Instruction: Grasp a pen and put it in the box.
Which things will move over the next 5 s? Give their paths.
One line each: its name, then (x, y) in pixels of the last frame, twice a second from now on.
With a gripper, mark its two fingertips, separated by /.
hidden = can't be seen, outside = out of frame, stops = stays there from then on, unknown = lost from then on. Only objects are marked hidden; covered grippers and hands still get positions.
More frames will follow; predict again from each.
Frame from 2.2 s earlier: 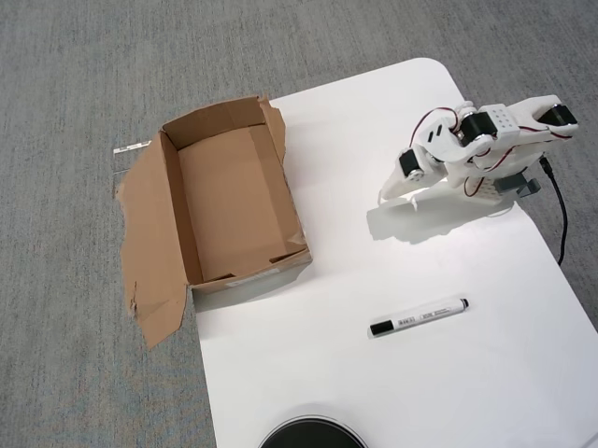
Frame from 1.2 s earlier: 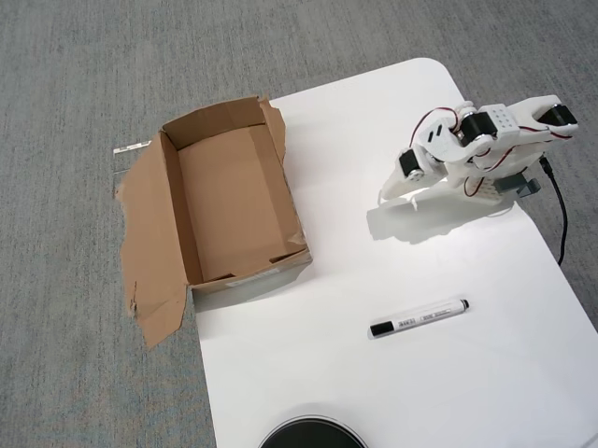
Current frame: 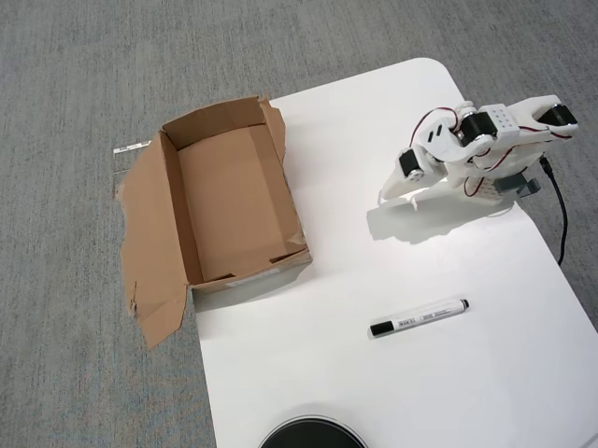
gripper: (382, 197)/(382, 197) (382, 197)/(382, 197) (381, 196)/(381, 196) (376, 186)/(376, 186) (376, 172)/(376, 172) (377, 158)/(377, 158) (362, 143)/(362, 143) (377, 193)/(377, 193) (417, 229)/(417, 229) (435, 241)/(435, 241) (422, 260)/(422, 260)

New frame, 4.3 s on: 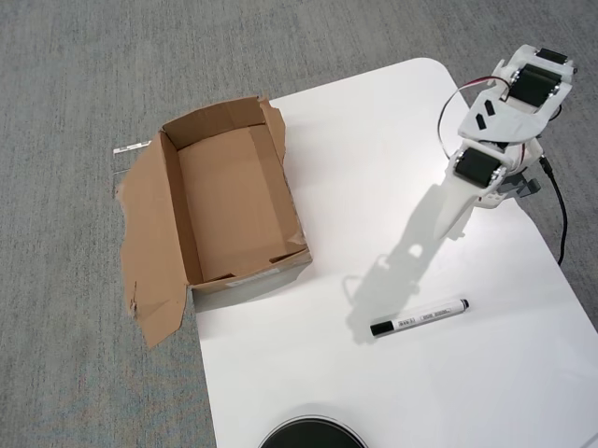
gripper: (434, 240)/(434, 240) (424, 256)/(424, 256) (416, 269)/(416, 269) (406, 285)/(406, 285) (443, 292)/(443, 292) (456, 296)/(456, 296) (452, 294)/(451, 298) (449, 304)/(448, 326) (441, 308)/(440, 330) (426, 303)/(422, 323) (432, 305)/(430, 325)

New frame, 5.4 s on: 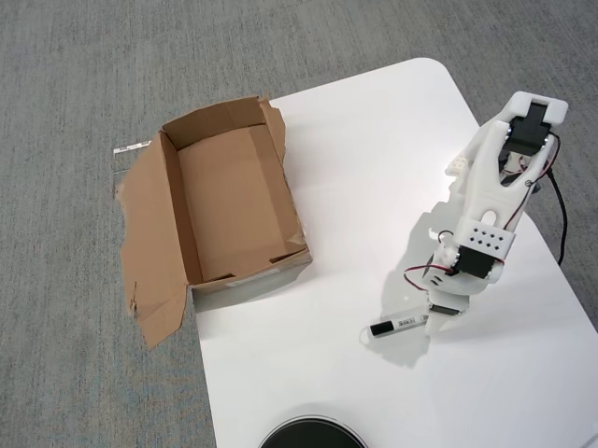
white marker pen with black cap: (419, 318) (419, 318) (416, 314) (413, 309) (406, 303) (384, 293) (373, 284) (334, 246) (294, 208) (255, 192) (240, 191)
gripper: (433, 305)/(430, 325) (441, 308)/(440, 329) (442, 308)/(441, 313) (442, 307)/(442, 311) (439, 310)/(438, 313) (403, 292)/(402, 296) (400, 288)/(399, 292) (363, 253)/(362, 255) (316, 214)/(314, 215) (275, 200)/(272, 201) (255, 200)/(251, 201)

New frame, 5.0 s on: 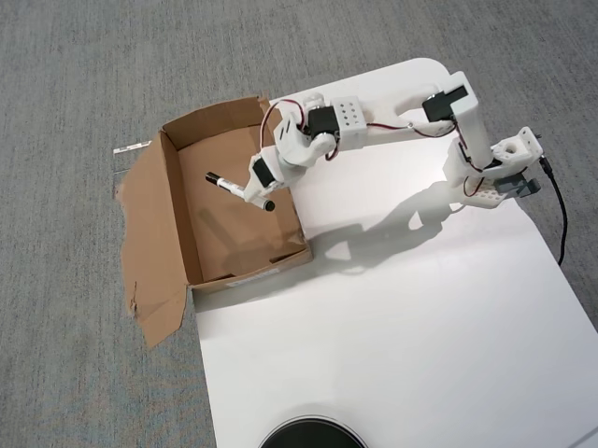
white marker pen with black cap: (240, 191) (239, 203) (243, 208) (241, 216) (230, 228) (222, 234) stops
gripper: (255, 200)/(251, 201) (251, 213)/(248, 213) (258, 221)/(256, 222) (258, 221)/(254, 222) (256, 220)/(243, 224) (224, 179)/(209, 179) (241, 125)/(228, 119) (288, 68)/(281, 53) (350, 86)/(347, 76) (383, 126)/(381, 121) (386, 148)/(382, 144)

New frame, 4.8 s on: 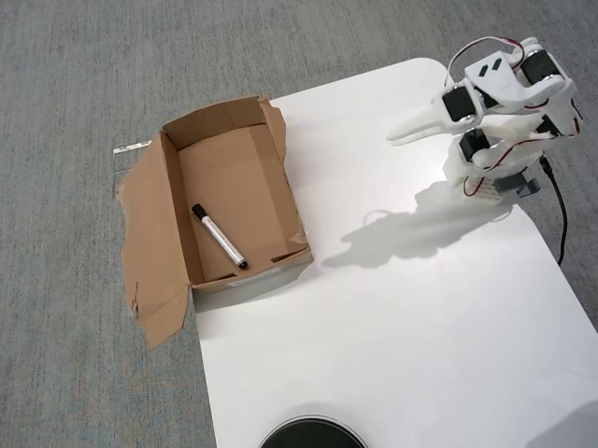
gripper: (386, 146)/(382, 141) (383, 162)/(377, 159) (383, 169)/(374, 163) (385, 182)/(384, 181) (391, 194)/(391, 194) stops

